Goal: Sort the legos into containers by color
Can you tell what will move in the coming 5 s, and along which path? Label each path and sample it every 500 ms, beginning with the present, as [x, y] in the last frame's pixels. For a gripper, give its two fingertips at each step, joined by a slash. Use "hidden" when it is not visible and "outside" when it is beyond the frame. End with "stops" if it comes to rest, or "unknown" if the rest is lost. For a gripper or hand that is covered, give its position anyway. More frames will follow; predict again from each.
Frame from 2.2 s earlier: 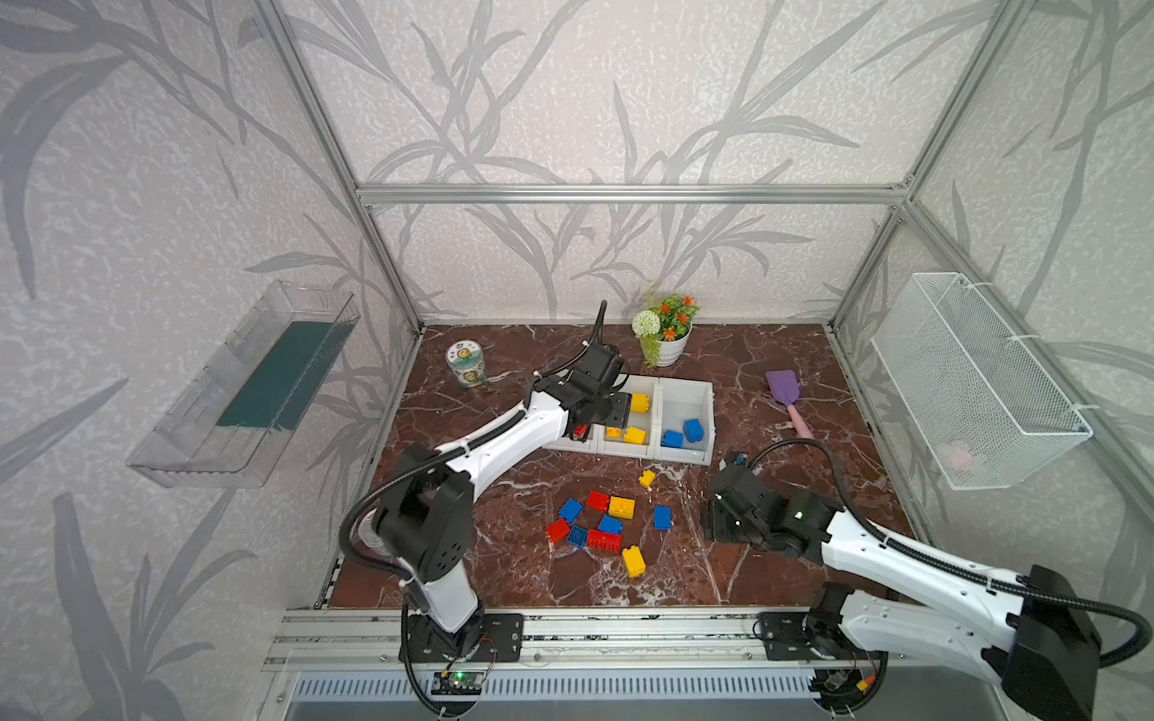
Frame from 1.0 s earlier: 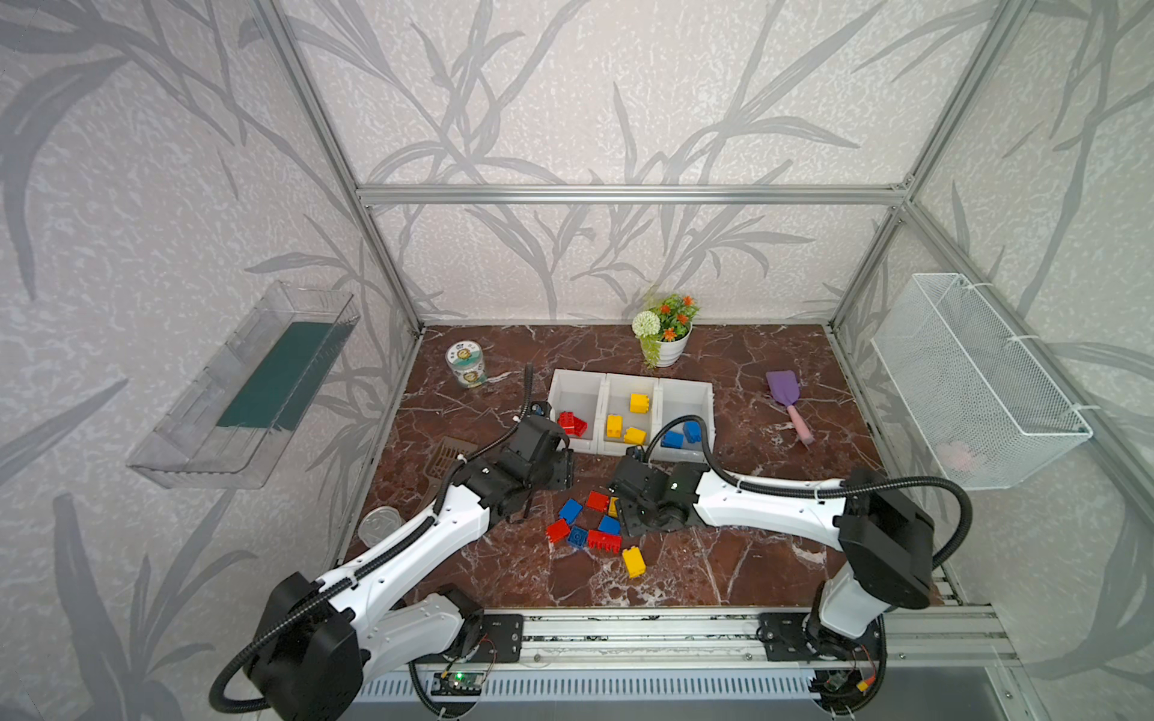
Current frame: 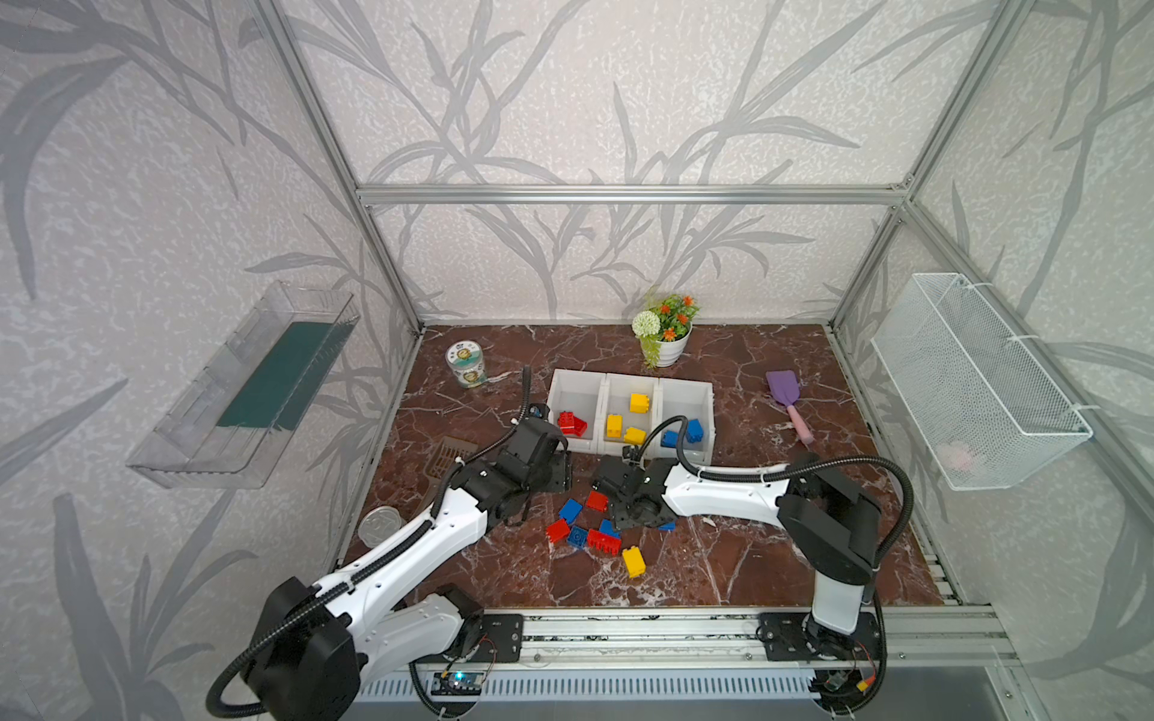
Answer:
robot's left gripper: [541, 461]/[572, 462] [542, 463]/[573, 464] [542, 464]/[574, 466] [541, 465]/[572, 466] [542, 468]/[573, 468] [549, 478]/[579, 479] [556, 487]/[585, 489] [572, 492]/[601, 497] [589, 499]/[617, 507] stops
robot's right gripper: [620, 514]/[651, 510] [620, 508]/[641, 506] [613, 448]/[633, 444] [614, 421]/[641, 415] [648, 418]/[681, 412] [712, 497]/[746, 497] [697, 503]/[731, 503] [682, 503]/[716, 502] [684, 502]/[717, 502] [688, 504]/[722, 505] [694, 504]/[727, 506]

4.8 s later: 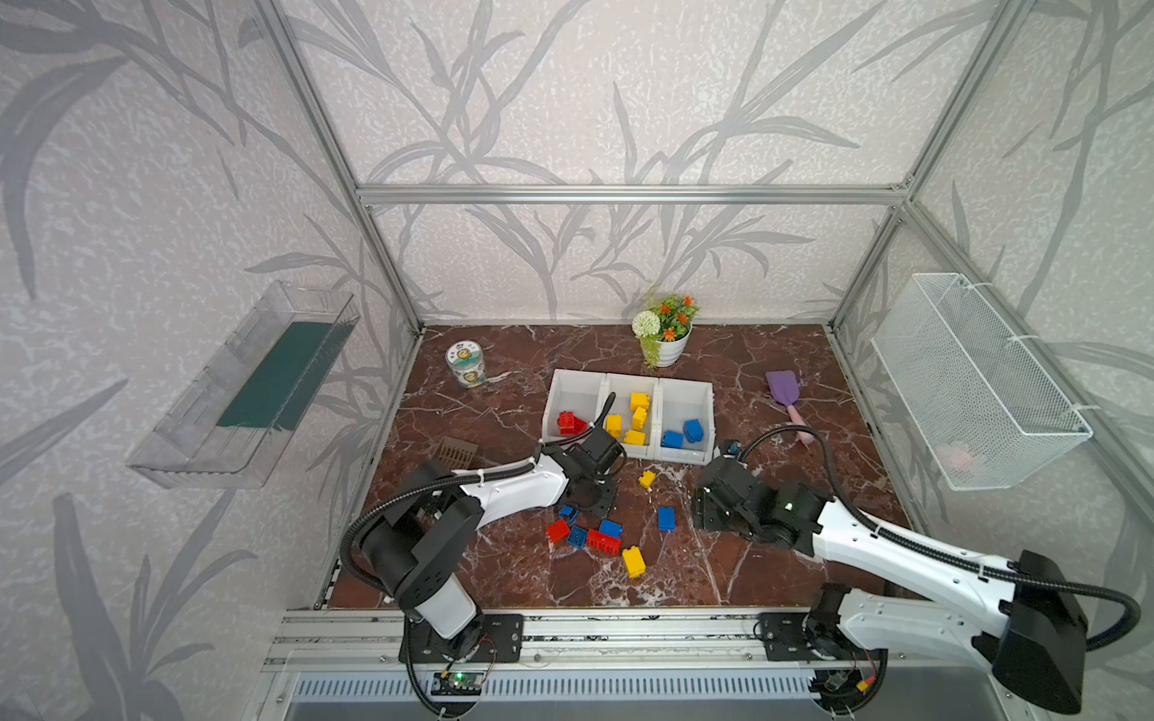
robot's left gripper: [594, 500]/[611, 506] [594, 478]/[611, 483] [568, 414]/[585, 415] [566, 397]/[592, 397] [557, 416]/[584, 416] [536, 457]/[565, 453] [526, 454]/[556, 449] [513, 460]/[543, 453] stops
robot's right gripper: [693, 504]/[727, 506] [693, 504]/[727, 506] [694, 505]/[727, 506] [692, 505]/[725, 506] [694, 504]/[727, 506] [688, 510]/[722, 509] [661, 518]/[693, 510] [602, 550]/[624, 533] [600, 553]/[612, 541] [601, 551]/[608, 543] [588, 519]/[596, 512]

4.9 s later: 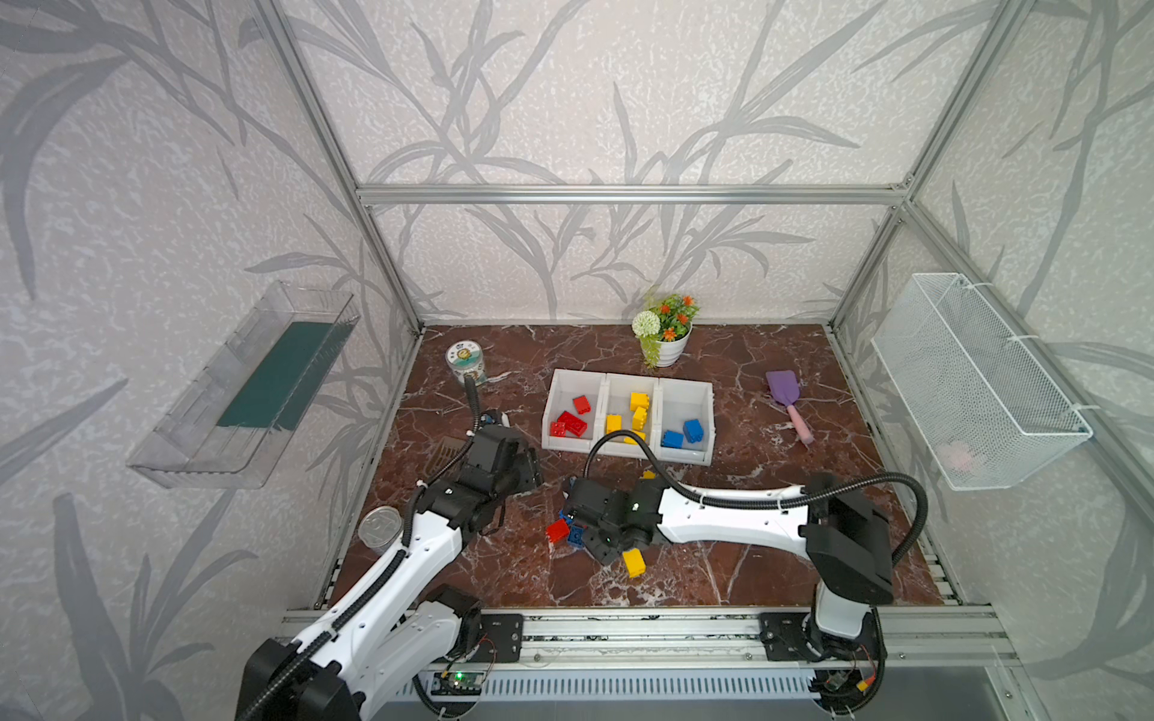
robot's left gripper: [508, 466]/[539, 458] [507, 467]/[538, 459] [508, 472]/[538, 463] [508, 475]/[539, 467] [514, 480]/[544, 472] [533, 492]/[563, 489] [557, 497]/[586, 500] [564, 504]/[592, 510] [568, 507]/[590, 514] [575, 503]/[587, 507] [638, 422]/[651, 427]
robot's right gripper: [597, 538]/[604, 530] [584, 416]/[592, 412] [566, 398]/[581, 395] [564, 405]/[586, 401] [607, 436]/[630, 431] [650, 469]/[675, 468] [657, 467]/[683, 468] [666, 465]/[692, 467] [672, 469]/[698, 471] [691, 472]/[717, 475] [722, 480]/[750, 482]

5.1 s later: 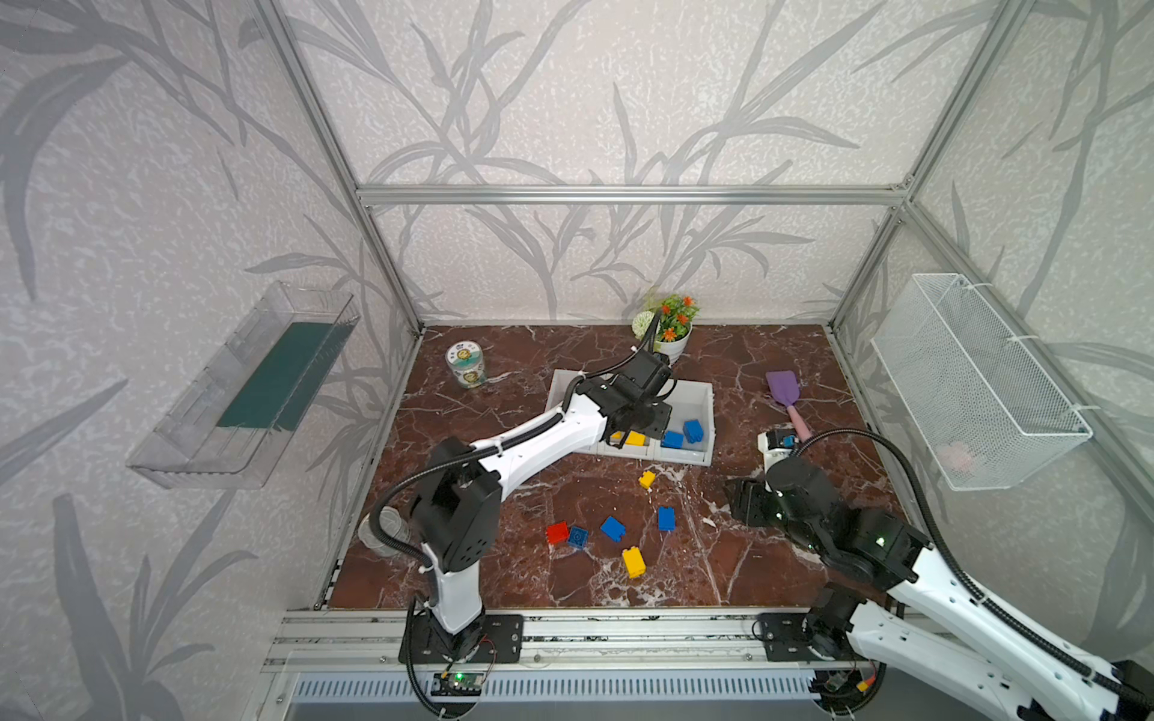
robot's left gripper: [652, 415]/[664, 420] [683, 411]/[695, 416] [683, 404]/[705, 412] [625, 417]/[651, 427] [569, 438]/[596, 442] [557, 456]/[585, 459] [558, 457]/[585, 461] stops
robot's right gripper: [725, 484]/[754, 485] [731, 500]/[760, 499] [739, 507]/[771, 506] [712, 497]/[743, 494] [675, 514]/[705, 509] [654, 517]/[681, 514] [655, 521]/[677, 519] [657, 521]/[672, 520] [663, 496]/[677, 495] [677, 421]/[691, 421] [664, 419]/[692, 419]

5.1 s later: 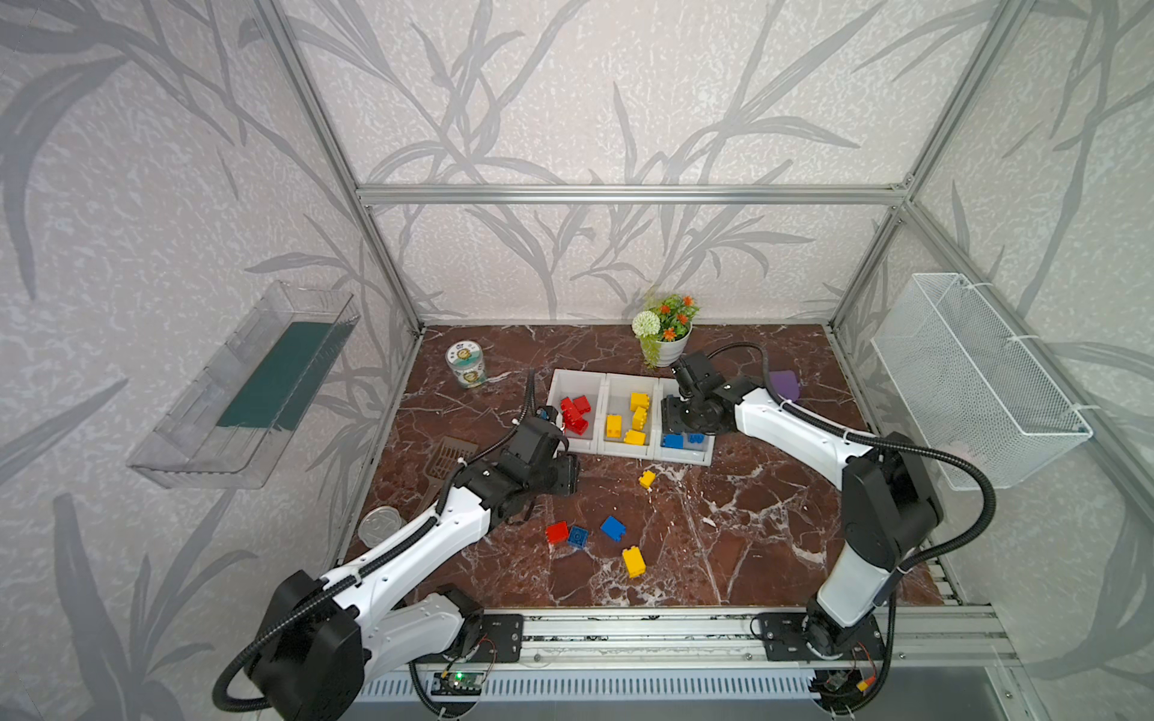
blue lego brick: [613, 528] [613, 528] [613, 528] hidden hidden hidden hidden [671, 429] stops
robot's left gripper: [552, 465]/[580, 466] [561, 474]/[588, 478] [588, 510]/[612, 524] [604, 530]/[625, 550] [608, 526]/[625, 539] [643, 470]/[658, 483] [674, 420]/[689, 430] [668, 405]/[694, 421] [651, 406]/[678, 419] [585, 404]/[614, 412] [535, 442]/[567, 445]
robot's right gripper: [664, 419]/[692, 419] [674, 426]/[703, 427] [695, 450]/[725, 454] [708, 455]/[739, 462] [717, 460]/[747, 468] [725, 464]/[756, 472] [726, 478]/[756, 485] [729, 488]/[758, 495] [726, 497]/[755, 501] [659, 534]/[689, 525] [616, 558]/[643, 543]

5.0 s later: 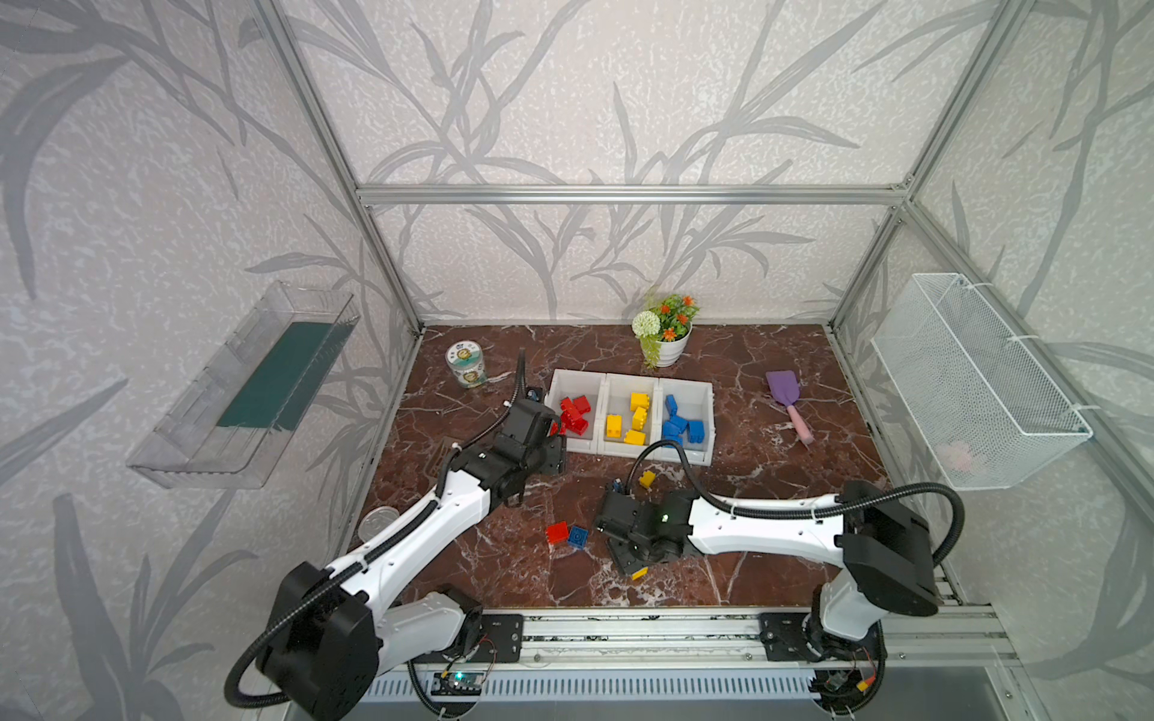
large yellow lego brick: [635, 562] hidden hidden hidden hidden [627, 417] stops
robot's left gripper: [533, 443]/[565, 445] [531, 446]/[563, 447] [530, 451]/[561, 452] [528, 450]/[559, 451] [522, 459]/[554, 458] [520, 461]/[552, 460] [520, 463]/[552, 461] [524, 470]/[556, 468] [539, 506]/[570, 508] [561, 533]/[589, 541] [578, 542]/[596, 549]
robot's right gripper: [616, 559]/[644, 544] [624, 569]/[637, 561] [622, 546]/[636, 539] [633, 473]/[647, 468] [630, 427]/[643, 424] [613, 409]/[633, 403] [607, 410]/[634, 404] [625, 419]/[653, 413] [670, 467]/[700, 463] [700, 490]/[730, 492] [707, 494]/[737, 497]

